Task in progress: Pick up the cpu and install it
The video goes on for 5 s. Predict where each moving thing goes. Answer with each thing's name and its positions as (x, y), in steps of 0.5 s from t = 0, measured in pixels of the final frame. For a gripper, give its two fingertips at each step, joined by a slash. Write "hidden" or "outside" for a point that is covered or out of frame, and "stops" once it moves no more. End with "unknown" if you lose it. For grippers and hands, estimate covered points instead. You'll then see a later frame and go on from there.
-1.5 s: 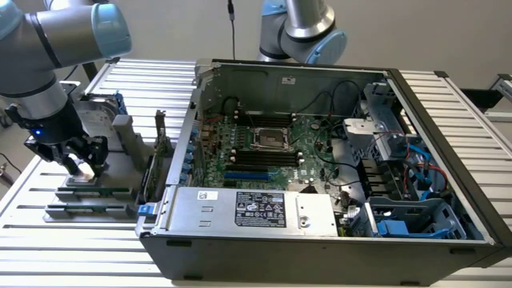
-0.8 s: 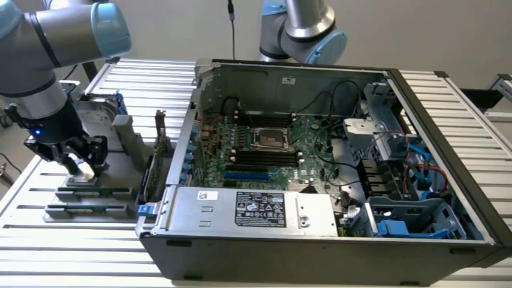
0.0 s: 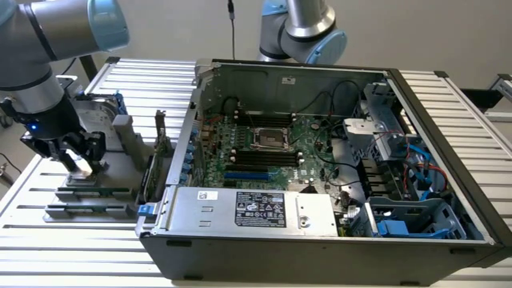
square silver CPU: (82, 169) (78, 162) (74, 155) (70, 148) (66, 141) (63, 133) (61, 124) (63, 114) (72, 108) (85, 103) (99, 98)
gripper: (96, 169)/(74, 169) (94, 165)/(71, 165) (90, 159)/(67, 158) (85, 152)/(61, 151) (81, 144)/(56, 143) (79, 135)/(54, 134) (79, 126)/(52, 125) (81, 116)/(53, 115) (87, 106)/(58, 105) (100, 100)/(71, 100) (114, 96)/(86, 96)

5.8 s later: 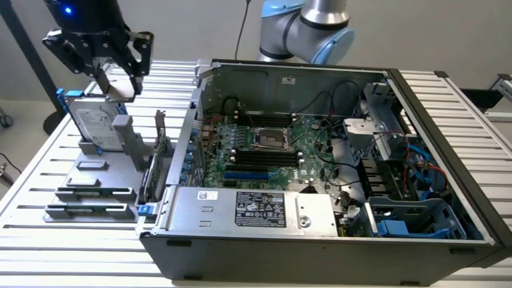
square silver CPU: (120, 90) (136, 87) (151, 83) (166, 79) (180, 78) (193, 78) (207, 80) (220, 82) (233, 84) (243, 85) (251, 86)
gripper: (138, 91)/(110, 91) (153, 87)/(125, 87) (167, 83)/(140, 83) (181, 79)/(154, 79) (195, 78)/(168, 78) (208, 78)/(182, 78) (221, 79)/(195, 79) (234, 82)/(208, 81) (247, 85)/(221, 85) (256, 87)/(231, 87) (263, 87)/(238, 87)

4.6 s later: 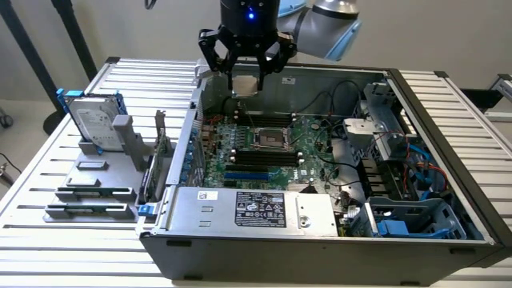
square silver CPU: (245, 86) (252, 86) (258, 85) (263, 85) (267, 86) (271, 88) (273, 90) (275, 92) (275, 94) stops
gripper: (258, 87)/(232, 87) (265, 87)/(240, 87) (270, 87)/(246, 87) (275, 87)/(251, 86) (278, 88)/(255, 87) (282, 90)/(259, 89) (284, 92)/(262, 91) (285, 93)/(263, 93) (285, 96)/(264, 95) (286, 98)/(264, 97) (285, 100)/(264, 99)

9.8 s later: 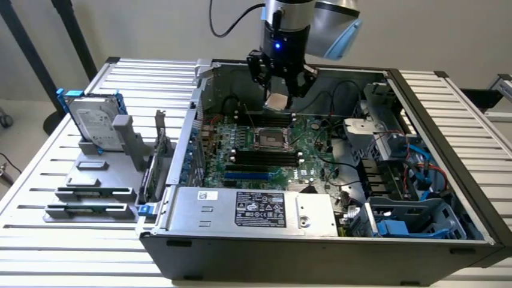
square silver CPU: (277, 102) (277, 104) (277, 106) (278, 108) (278, 110) (278, 111) (278, 113) (278, 114) stops
gripper: (287, 106)/(268, 100) (288, 108)/(269, 100) (288, 110)/(270, 102) (288, 113)/(271, 103) (288, 115)/(272, 105) (287, 117)/(273, 106) (287, 118)/(274, 107) (287, 120)/(275, 108) (286, 121)/(275, 109) (282, 122)/(272, 109) (280, 123)/(271, 110)

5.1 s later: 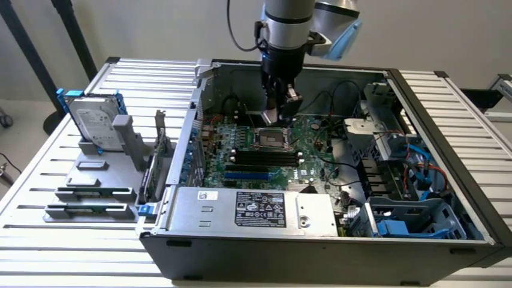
square silver CPU: (275, 117) (275, 118) (275, 120) (274, 121) (274, 123) (274, 125) (273, 129) (273, 132) stops
gripper: (280, 124)/(271, 110) (279, 126)/(272, 112) (278, 128)/(273, 114) (277, 129)/(274, 115) (276, 131)/(275, 117) (275, 133)/(275, 120) (275, 137)/(274, 123) (275, 140)/(274, 126) (274, 142)/(273, 128) stops

